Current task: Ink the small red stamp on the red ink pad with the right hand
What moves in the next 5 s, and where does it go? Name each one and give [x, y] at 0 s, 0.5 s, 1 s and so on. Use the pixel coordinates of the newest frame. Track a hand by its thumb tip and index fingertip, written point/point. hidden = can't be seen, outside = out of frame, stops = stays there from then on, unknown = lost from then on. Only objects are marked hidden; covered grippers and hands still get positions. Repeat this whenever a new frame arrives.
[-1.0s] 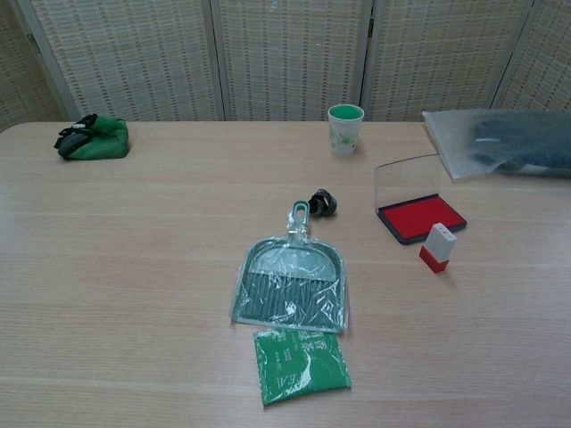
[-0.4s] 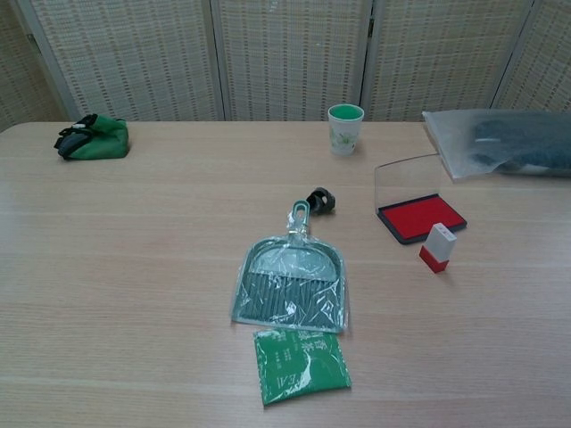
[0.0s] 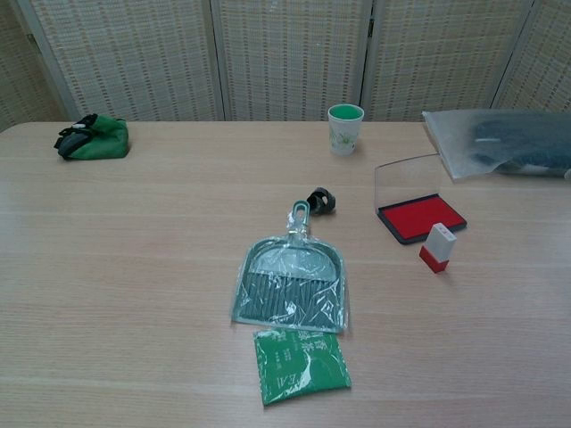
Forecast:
small red and white stamp: [437, 247] [437, 247] [437, 247] [437, 247] [437, 247] [443, 211] [451, 186] [437, 195] [428, 202] [427, 204] [423, 198]
right robot hand: outside [516, 238]/[468, 186] [483, 246]/[441, 202] [460, 250]/[431, 216] [445, 254]/[433, 229] [451, 218]/[442, 193] [458, 191]/[449, 169] [443, 198]/[436, 178] [431, 205]/[425, 185] [429, 208]/[421, 188] [428, 204]/[419, 182]

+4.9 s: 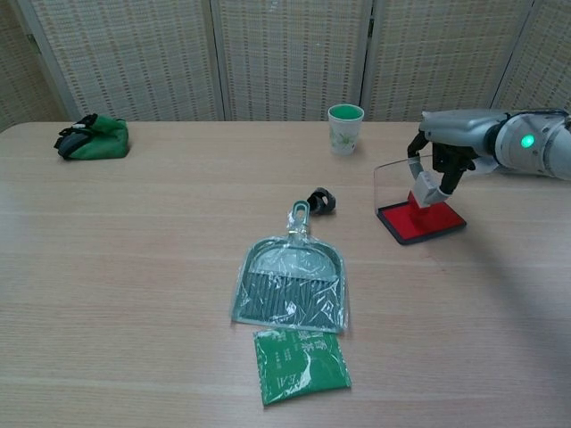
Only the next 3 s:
small red and white stamp: [423, 194] [425, 211] [417, 240] [419, 253] [423, 253] stops
right robot hand: [427, 201]/[418, 179] [431, 218]/[419, 195] [424, 247]/[412, 224] [426, 260]/[412, 236] [433, 264]/[390, 207] [466, 240]/[409, 171] outside

